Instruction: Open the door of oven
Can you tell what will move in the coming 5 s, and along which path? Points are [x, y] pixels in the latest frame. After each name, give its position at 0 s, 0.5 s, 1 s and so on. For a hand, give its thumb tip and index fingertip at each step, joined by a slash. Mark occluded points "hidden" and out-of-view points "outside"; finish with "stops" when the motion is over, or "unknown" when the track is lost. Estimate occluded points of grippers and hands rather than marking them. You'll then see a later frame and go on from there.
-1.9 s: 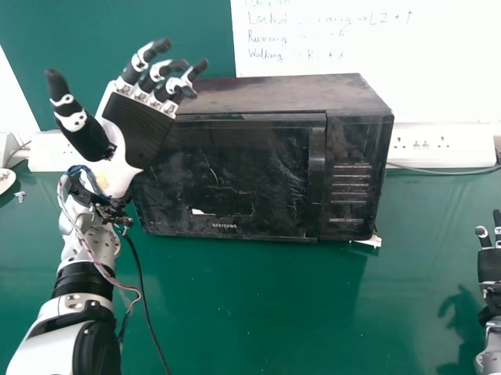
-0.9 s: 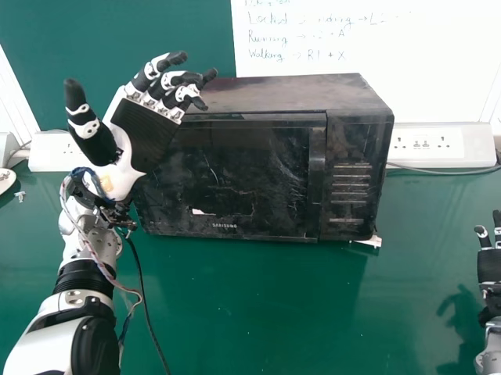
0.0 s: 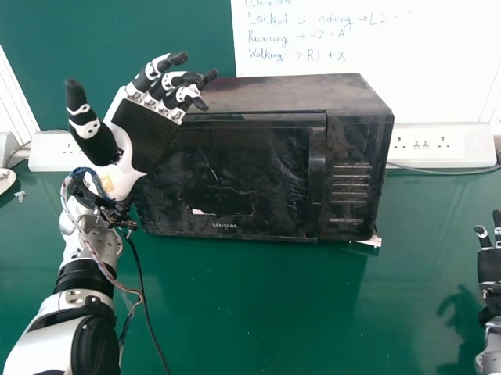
left robot hand: [70, 81]/[184, 56] [70, 81]/[184, 56] [70, 81]/[184, 56] [69, 81]/[183, 56] [68, 80]/[183, 55] [67, 79]/[182, 54] [93, 84]/[200, 67] [158, 100]/[249, 100] [224, 116]/[297, 133] [253, 122]/[313, 147] [258, 122]/[307, 146]
right robot hand: [478, 228]/[496, 212] [479, 228]/[497, 211] [479, 227]/[497, 211] [479, 227]/[497, 210] [480, 226]/[498, 210] [481, 225]/[499, 208] [481, 223]/[499, 208] [481, 220]/[499, 209] [481, 216]/[499, 210] [482, 214]/[499, 210] [484, 212]/[499, 209]

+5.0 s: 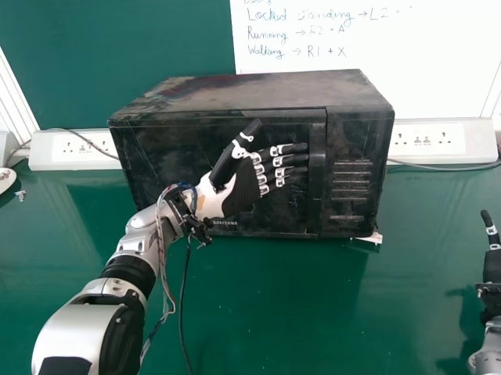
black microwave oven door: [223, 177] [223, 177] [223, 177] [223, 177] [223, 180] [222, 183] [222, 185] [222, 187] [221, 189] [219, 194] [217, 199]
left robot hand: [258, 122]/[307, 146] [266, 126]/[310, 152] [273, 130]/[314, 157] [279, 133]/[317, 163] [281, 135]/[321, 166] [283, 138]/[326, 170] [288, 145]/[335, 177] [291, 152]/[340, 185] [291, 160]/[340, 195] [284, 173]/[333, 212] [272, 185]/[323, 231]
right robot hand: [484, 212]/[499, 209] [484, 213]/[499, 210] [484, 215]/[499, 211] [484, 216]/[499, 212] [483, 217]/[499, 212] [483, 217]/[499, 213] [482, 218]/[499, 213] [485, 219]/[499, 214] [487, 219]/[499, 215] stops

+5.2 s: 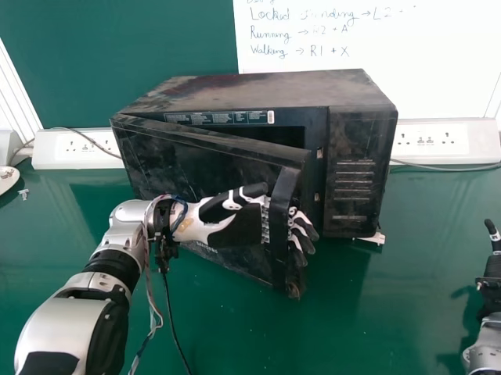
black microwave oven door: [216, 201] [212, 203] [211, 206] [204, 209] [195, 213] [186, 217] [182, 218] [180, 220] [176, 223] [162, 231] [128, 238]
left robot hand: [265, 187]/[317, 237] [254, 187]/[312, 238] [236, 208]/[298, 257] [216, 212]/[285, 262] [187, 204]/[261, 256] [161, 195]/[238, 250] [156, 191]/[229, 252] [147, 194]/[221, 255] [133, 195]/[207, 263] [90, 204]/[172, 271] [22, 214]/[104, 272]
right robot hand: [487, 222]/[499, 217] [487, 222]/[499, 217] [486, 231]/[499, 222] [485, 235]/[499, 224] [488, 239]/[499, 227] [490, 243]/[499, 230] [491, 243]/[499, 231] [489, 238]/[499, 228] [490, 234]/[499, 226] [492, 235]/[499, 227] [495, 241]/[499, 232]

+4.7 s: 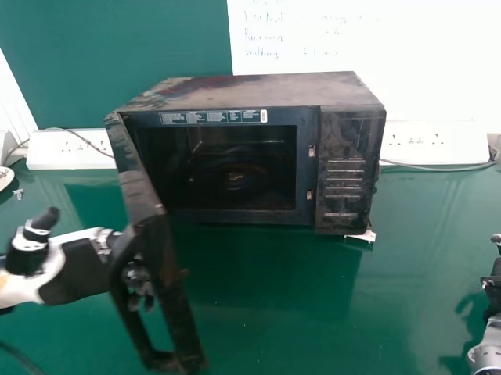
black microwave oven door: [149, 237] [114, 238] [85, 244] [75, 237] [137, 242] [173, 232] [184, 228] stops
left robot hand: [55, 212]/[146, 275] [0, 215]/[77, 270] outside outside outside outside outside outside outside outside outside

